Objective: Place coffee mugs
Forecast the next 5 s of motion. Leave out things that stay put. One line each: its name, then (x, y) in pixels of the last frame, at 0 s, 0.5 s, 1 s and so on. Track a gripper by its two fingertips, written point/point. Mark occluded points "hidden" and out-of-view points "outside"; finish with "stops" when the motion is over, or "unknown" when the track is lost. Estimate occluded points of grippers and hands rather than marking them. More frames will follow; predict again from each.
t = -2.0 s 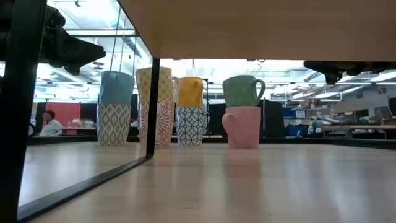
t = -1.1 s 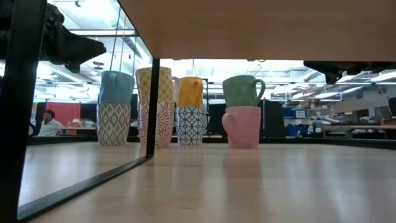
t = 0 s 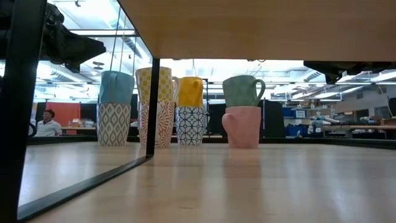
right gripper: (304, 64)/(305, 61) (301, 56)/(303, 53) (291, 42)/(294, 39) (275, 37)/(281, 34) (260, 31)/(268, 30) (247, 34)/(257, 35) (239, 49)/(251, 53) (238, 70)/(247, 75) (240, 86)/(248, 90) (244, 91)/(250, 94) (247, 92)/(249, 93)

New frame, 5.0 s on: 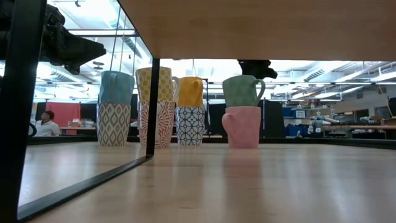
green mug: (243, 96) (241, 95) (238, 82) hidden hidden hidden hidden hidden hidden hidden hidden
right gripper: (247, 92)/(249, 93) (247, 92)/(249, 93) (244, 71)/(246, 72) (241, 34)/(243, 35) (240, 12)/(242, 14) outside outside outside outside outside outside

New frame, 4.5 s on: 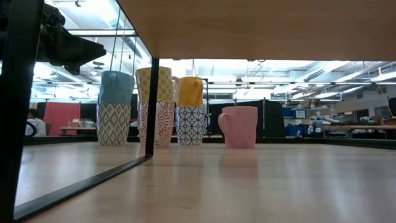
right gripper: outside outside outside outside outside outside outside (239, 22)/(251, 23) (241, 56)/(252, 57) (243, 87)/(253, 88) (248, 109)/(259, 110)

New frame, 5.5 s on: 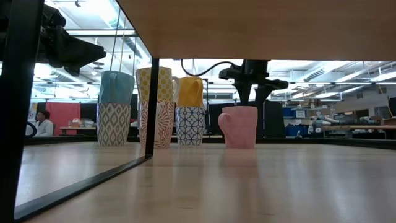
pink mug: (239, 127) (239, 127) (239, 127) (244, 126) (251, 126) (256, 125) (257, 125) (257, 125) (257, 125) (260, 123) (263, 118)
right gripper: (246, 114)/(257, 115) (246, 114)/(257, 115) (253, 115)/(256, 115) (254, 114)/(257, 115) (255, 113)/(257, 114) (254, 112)/(256, 112) (254, 113)/(257, 114) (253, 115)/(260, 117) (261, 117)/(267, 118) (266, 116)/(271, 117) (269, 114)/(272, 115)

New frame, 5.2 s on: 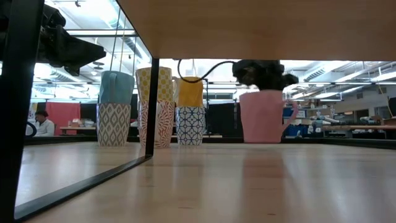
pink mug: (265, 116) (262, 66) hidden hidden hidden hidden hidden hidden hidden hidden hidden
right gripper: (270, 113)/(273, 114) (267, 57)/(270, 57) (263, 9)/(266, 10) outside outside outside outside outside outside outside outside

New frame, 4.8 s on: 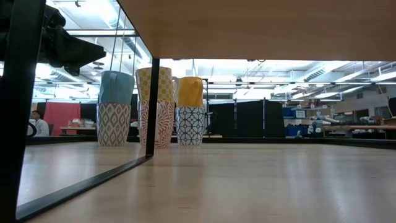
left gripper: (106, 55)/(103, 48) (106, 55)/(103, 48) (106, 55)/(103, 48) (106, 45)/(103, 38) (104, 22)/(101, 14) (126, 25)/(130, 19) (148, 29)/(159, 24) (156, 57)/(170, 54) (167, 78)/(183, 74) (171, 85)/(182, 82) (173, 85)/(177, 84)

